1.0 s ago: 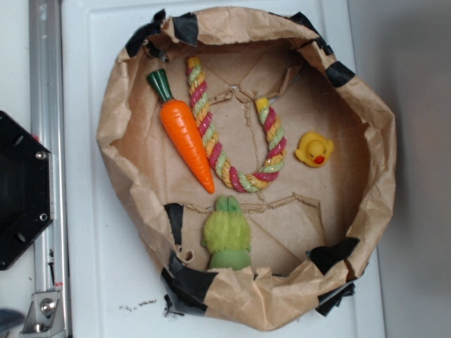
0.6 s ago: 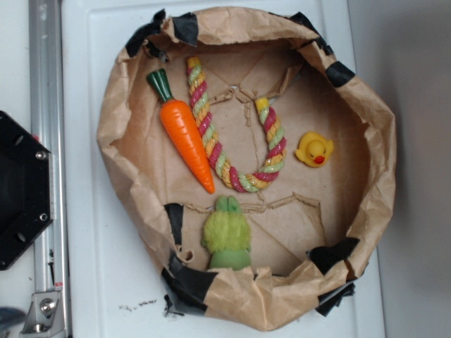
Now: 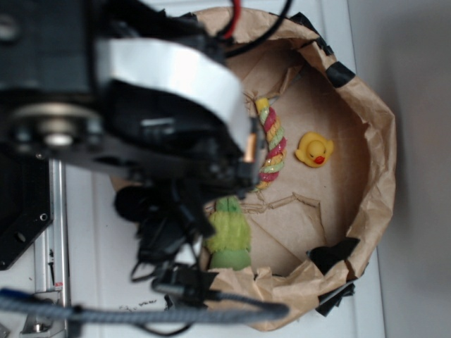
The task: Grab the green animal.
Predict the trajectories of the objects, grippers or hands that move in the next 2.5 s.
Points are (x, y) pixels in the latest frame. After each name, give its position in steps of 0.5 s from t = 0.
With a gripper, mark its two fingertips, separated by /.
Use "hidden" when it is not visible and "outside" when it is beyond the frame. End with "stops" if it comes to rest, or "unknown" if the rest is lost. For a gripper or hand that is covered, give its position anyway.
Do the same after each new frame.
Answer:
green plush animal: (228, 237) (228, 237) (228, 237) (233, 251) (254, 243) (295, 168)
brown paper bin with black tape: (247, 168) (247, 168) (247, 168) (254, 171) (255, 193) (250, 195)
multicolored twisted rope: (235, 137) hidden (235, 137) (235, 144) (237, 165) (236, 166)
yellow rubber duck: (314, 149) (314, 149) (314, 149) (315, 156) (316, 177) (316, 177)
white plastic lid: (218, 169) (218, 169) (218, 169) (219, 176) (221, 196) (221, 196)
black robot gripper: (189, 243)/(233, 113) (229, 225)/(290, 126) (194, 229)/(268, 187) (202, 253)/(267, 225) (229, 244)/(273, 224) (264, 176)/(307, 146)

